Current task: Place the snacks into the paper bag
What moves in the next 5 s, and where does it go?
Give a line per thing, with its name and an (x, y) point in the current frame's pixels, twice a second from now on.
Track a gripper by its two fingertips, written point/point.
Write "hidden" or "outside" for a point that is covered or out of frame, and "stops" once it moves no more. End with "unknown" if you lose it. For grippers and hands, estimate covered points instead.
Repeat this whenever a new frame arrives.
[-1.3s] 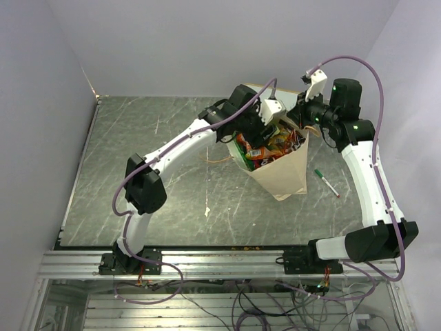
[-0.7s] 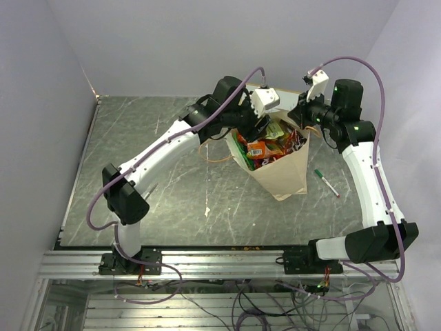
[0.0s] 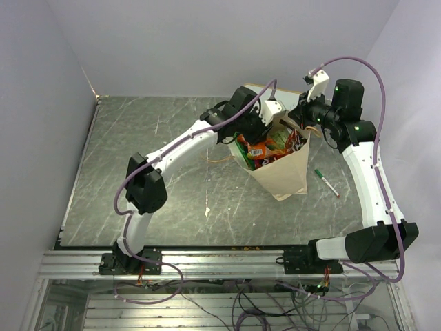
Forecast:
brown paper bag: (274, 154) (274, 153) (275, 153) (277, 152) (277, 152) (274, 150) (252, 144) (224, 138) (219, 140) stops
orange snack packet: (258, 147) (260, 145) (260, 143) (261, 142) (262, 141) (261, 140) (242, 134) (218, 127) (213, 129) stops
bright green snack packet: (243, 152) (245, 151) (246, 150) (248, 150) (250, 150) (249, 150) (231, 142) (207, 133) (199, 135) (196, 134) (194, 133)
red-brown snack packet: (294, 141) (296, 141) (297, 141) (299, 141) (299, 142) (296, 141) (271, 139) (240, 135) (234, 131) stops
robot's left gripper: (263, 134)/(267, 140) (252, 119)/(261, 134) (221, 114)/(241, 128) (223, 129)/(240, 134) (238, 138)/(244, 138) (241, 138)/(241, 138) (222, 129)/(222, 129) (193, 122)/(194, 122) (187, 121)/(196, 121) (180, 116)/(198, 115) (174, 107)/(194, 109)
robot's right gripper: (289, 114)/(289, 114) (292, 113)/(292, 113) (295, 112)/(295, 112) (295, 113)/(295, 113) (293, 115)/(293, 115) (292, 114)/(292, 114) (270, 110)/(270, 110) (239, 104)/(239, 104) (233, 100)/(235, 100) (230, 99)/(239, 92) (233, 89)/(247, 78)

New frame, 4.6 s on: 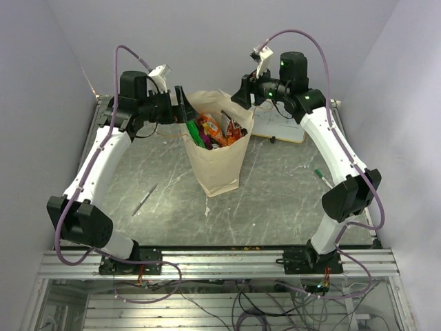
robot's left gripper: (179, 116)/(198, 115) (172, 99)/(192, 103) (145, 82)/(172, 88) (105, 86)/(134, 87) (102, 108)/(130, 107) (102, 118)/(130, 120) (92, 112)/(123, 114) (94, 114)/(125, 116) stops
robot's right gripper: (231, 98)/(241, 90) (235, 88)/(250, 75) (256, 85)/(279, 72) (301, 87)/(328, 83) (301, 111)/(327, 109) (301, 124)/(328, 121) (304, 114)/(332, 109) (307, 118)/(335, 112) stops

